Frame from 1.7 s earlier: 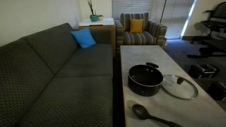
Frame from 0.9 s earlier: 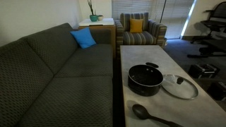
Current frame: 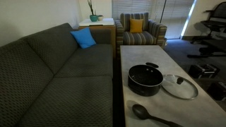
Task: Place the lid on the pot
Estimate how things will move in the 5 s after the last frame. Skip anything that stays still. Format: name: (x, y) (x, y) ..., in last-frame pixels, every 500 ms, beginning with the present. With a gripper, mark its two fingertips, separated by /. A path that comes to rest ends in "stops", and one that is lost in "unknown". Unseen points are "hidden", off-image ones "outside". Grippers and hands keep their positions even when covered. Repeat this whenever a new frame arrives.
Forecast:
gripper: outside outside/(211, 24) (215, 46)/(195, 43) (211, 46)/(192, 44) (200, 66)/(183, 63) (199, 77)/(183, 74) (184, 75)/(170, 72) (187, 78)/(172, 74) (191, 82)/(176, 78) (194, 83)/(178, 77) (193, 82)/(178, 77)

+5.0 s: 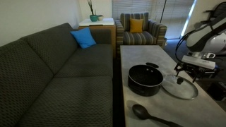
glass lid with black knob: (179, 86) (179, 86) (179, 86) (179, 86) (179, 86) (179, 86) (179, 86) (181, 88) (182, 87) (183, 86) (184, 82)
gripper: (193, 82)/(178, 77) (192, 79)/(177, 74) (195, 82)/(179, 77) (192, 82)/(177, 77) (185, 81)/(170, 76) (190, 83)/(175, 78) (186, 82)/(176, 78) (187, 85)/(178, 82) (186, 86)/(180, 83) (186, 83)/(179, 81) (186, 79)/(180, 78)

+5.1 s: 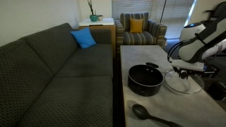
glass lid with black knob: (184, 81) (184, 77) (189, 69) (188, 62) (175, 60) (162, 63) (154, 68) (147, 73) (147, 74) (149, 75) (150, 76)
gripper: (187, 78)/(180, 77) (186, 74)/(179, 73) (194, 64)/(186, 63) (192, 56)/(184, 56) (178, 54)/(171, 55) (159, 55)/(153, 57) (154, 62)/(149, 64) (150, 67)/(145, 68) (150, 69)/(145, 70) (152, 70)/(147, 71) (154, 71)/(149, 72)

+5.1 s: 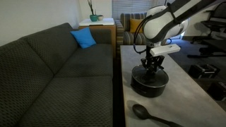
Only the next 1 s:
gripper: (155, 71)/(149, 73) (160, 69)/(148, 72) (155, 64)/(143, 68)

